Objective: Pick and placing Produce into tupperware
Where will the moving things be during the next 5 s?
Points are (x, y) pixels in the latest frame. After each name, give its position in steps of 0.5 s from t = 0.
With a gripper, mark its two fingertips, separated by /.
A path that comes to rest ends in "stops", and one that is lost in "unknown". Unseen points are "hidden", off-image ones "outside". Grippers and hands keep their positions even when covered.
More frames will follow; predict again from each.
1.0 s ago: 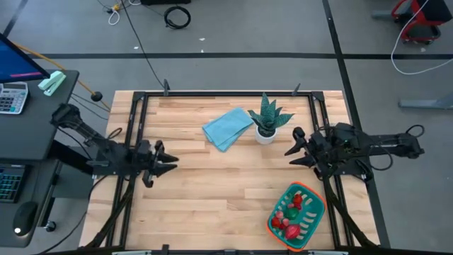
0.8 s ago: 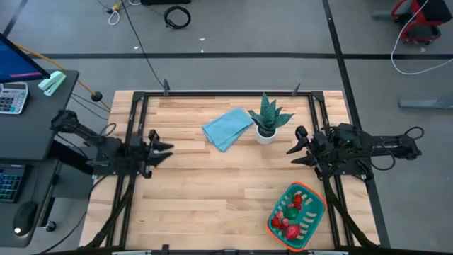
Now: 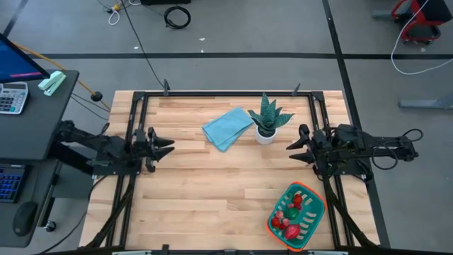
robot's right gripper: (289, 157)/(286, 149) (285, 160)/(282, 153) (282, 162)/(279, 155) (278, 157)/(277, 151) stops

